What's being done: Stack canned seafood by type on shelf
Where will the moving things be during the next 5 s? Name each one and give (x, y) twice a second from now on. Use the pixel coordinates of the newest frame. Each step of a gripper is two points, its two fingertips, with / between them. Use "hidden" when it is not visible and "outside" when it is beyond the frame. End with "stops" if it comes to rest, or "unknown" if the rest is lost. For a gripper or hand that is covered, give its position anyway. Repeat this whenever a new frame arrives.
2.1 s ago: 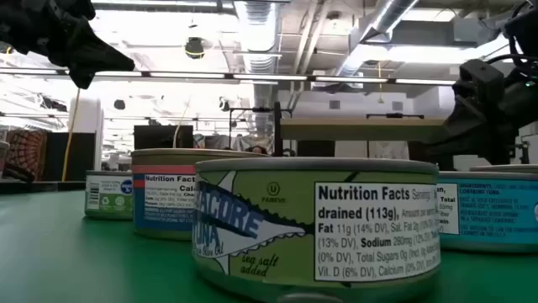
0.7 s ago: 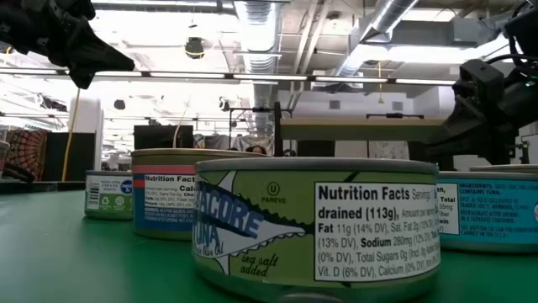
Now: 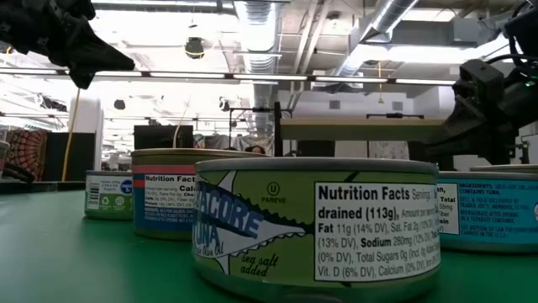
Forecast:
robot's left gripper: (136, 68)/(136, 67) (143, 44)/(143, 43) (154, 51)/(154, 50) (159, 137)/(165, 128) (179, 184)/(191, 171) (179, 185)/(179, 185) (165, 191)/(165, 191) (175, 131)/(177, 129) (184, 116)/(199, 99) (184, 109)/(201, 90) (169, 127)/(188, 120)
robot's right gripper: (423, 144)/(427, 153) (397, 84)/(399, 96) (356, 36)/(357, 51) (306, 37)/(310, 50) (302, 29)/(306, 43) (307, 21)/(311, 37) (309, 23)/(314, 38) (309, 30)/(314, 44) (303, 39)/(309, 51) (301, 33)/(306, 47) (301, 39)/(307, 52)

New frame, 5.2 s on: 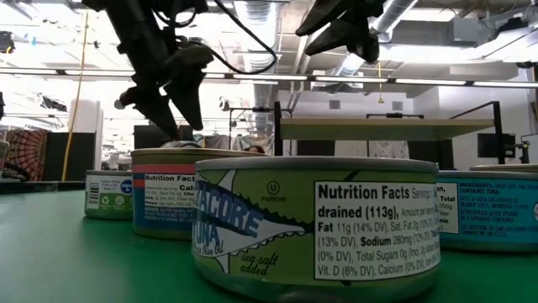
green and white label can: (180, 169) (183, 169) hidden (246, 60) (286, 49) (308, 76) (319, 102) (320, 110) stops
robot's left gripper: (178, 139)/(199, 132) (171, 162)/(189, 156) (190, 144)/(194, 140) (228, 37)/(227, 25) (277, 49)/(281, 44) (310, 71)/(313, 74) (313, 95)/(314, 103) (312, 94)/(313, 105) (308, 64)/(314, 62) (267, 53)/(268, 33) (161, 122)/(163, 98)
robot's right gripper: (300, 37)/(308, 55) (299, 35)/(308, 55) (301, 34)/(308, 53) (288, 12)/(294, 43) (354, 19)/(367, 42) (416, 16)/(437, 35) (448, 11)/(468, 29) (448, 13)/(467, 29) (442, 2)/(456, 22) (411, 2)/(422, 34) outside/(371, 32)

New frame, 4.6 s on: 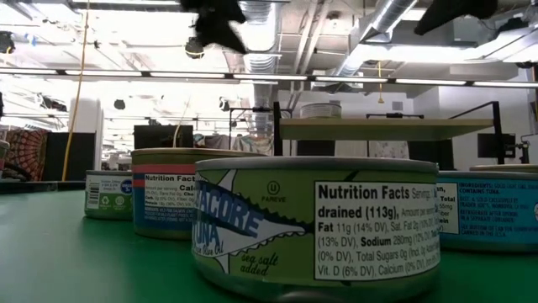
green and white label can: (123, 194) (123, 194) (123, 194) (130, 192) (155, 178) (174, 167) (204, 166) (216, 166) (201, 164) (268, 86) (313, 72)
robot's left gripper: (244, 55)/(244, 28) (153, 140)/(157, 120) (155, 174)/(159, 164) (157, 184)/(158, 181) (141, 200)/(141, 200) (137, 170)/(137, 170) (175, 122)/(167, 104) (224, 143)/(203, 126) (206, 151)/(197, 143) (273, 63)/(275, 48) (310, 72)/(315, 59)
robot's right gripper: (402, 1)/(412, 35) outside/(366, 30) outside/(365, 29) outside/(366, 28) outside/(367, 28) outside/(367, 28) outside/(362, 35) outside/(361, 23) outside/(360, 25) outside/(366, 16) outside/(375, 3)

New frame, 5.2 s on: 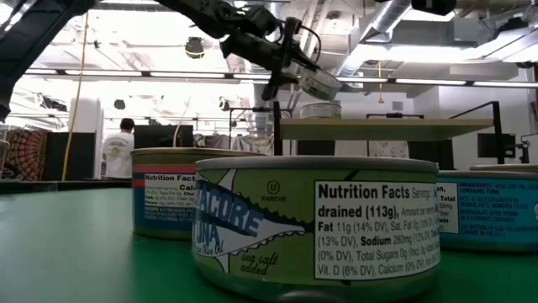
green and white label can: (320, 84) (316, 91) (317, 94) (320, 97) stops
robot's left gripper: (313, 82)/(318, 69) (308, 91)/(315, 78) (307, 98)/(318, 78) (303, 44)/(311, 28) (248, 37)/(248, 9) (52, 93)/(31, 68) outside outside (27, 186)/(27, 186) (92, 105)/(91, 103) (85, 120)/(93, 84)
robot's right gripper: outside/(377, 2) outside/(375, 3) outside/(375, 2) outside/(382, 10) outside/(370, 25) outside/(346, 23) outside/(346, 18) outside/(348, 17) outside/(347, 16) outside/(347, 18) (332, 4)/(341, 35)

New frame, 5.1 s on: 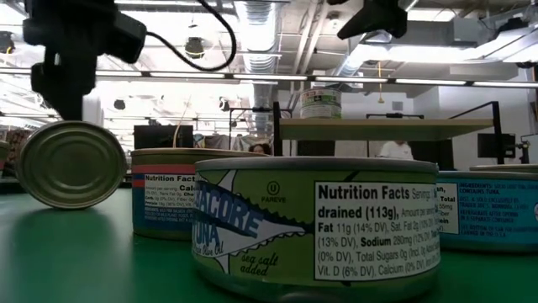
pink and blue salmon can: (71, 164) (50, 164) (89, 128) (193, 70) (317, 13) (361, 52) (394, 72) (390, 93) (388, 102) (387, 105) (387, 108)
robot's left gripper: (73, 127)/(84, 90) (34, 153)/(23, 138) (80, 132)/(71, 126) (197, 23)/(196, 5) (308, 7)/outside (353, 44)/(358, 43) (387, 59)/(387, 71) (385, 82)/(384, 96) (381, 88)/(383, 103) (373, 78)/(382, 88) (355, 41)/(366, 36)
robot's right gripper: (330, 8)/(339, 39) (327, 10)/(336, 41) (328, 5)/(335, 37) outside/(344, 25) outside outside outside outside outside outside outside

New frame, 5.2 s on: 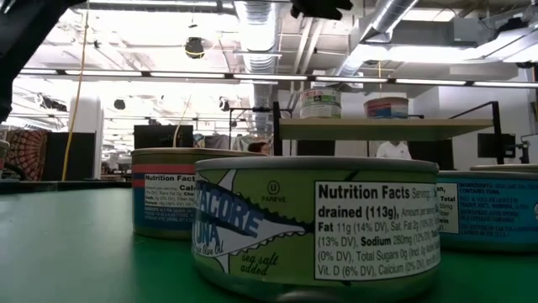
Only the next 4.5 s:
pink and blue salmon can: (201, 194) (201, 194) (201, 194) (201, 194) (201, 194) (204, 194) (203, 190) (186, 187) (180, 180) (179, 172)
robot's left gripper: (343, 17)/(352, 8) (355, 8)/outside (338, 23)/(336, 6) (201, 65)/(191, 37) (176, 102)/(179, 71) (178, 190)/(191, 170) (187, 190)/(188, 189) (171, 177)/(171, 177) (175, 172)/(175, 172) (174, 148)/(174, 148)
robot's right gripper: outside outside/(434, 23) outside/(446, 30) (361, 29)/(383, 55) (370, 9)/(392, 47) outside/(434, 9) outside/(433, 7) outside/(418, 9) outside/(408, 5) outside/(402, 11)

